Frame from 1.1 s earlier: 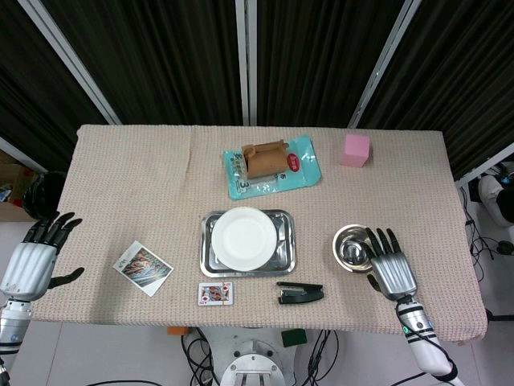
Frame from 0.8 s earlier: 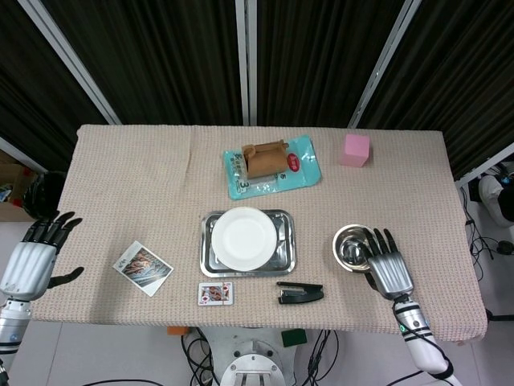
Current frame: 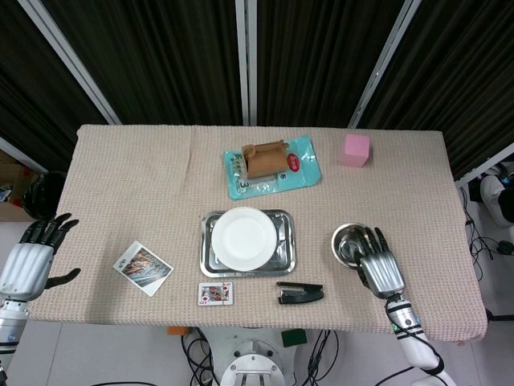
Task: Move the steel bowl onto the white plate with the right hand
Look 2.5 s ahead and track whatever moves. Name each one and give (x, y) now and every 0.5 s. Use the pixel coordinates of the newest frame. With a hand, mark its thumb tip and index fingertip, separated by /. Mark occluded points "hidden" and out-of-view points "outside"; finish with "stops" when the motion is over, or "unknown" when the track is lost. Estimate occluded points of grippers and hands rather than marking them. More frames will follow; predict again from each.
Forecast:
steel bowl: (355, 246) (337, 234) (297, 221) (256, 223) (242, 233) (247, 244)
left robot hand: (80, 269)/(78, 220) (72, 269)/(67, 220) (67, 269)/(62, 219) (64, 268)/(58, 219) stops
right robot hand: (357, 254)/(353, 240) (346, 243)/(345, 224) (306, 231)/(301, 210) (265, 232)/(256, 212) (251, 240)/(242, 220) (251, 245)/(243, 228)

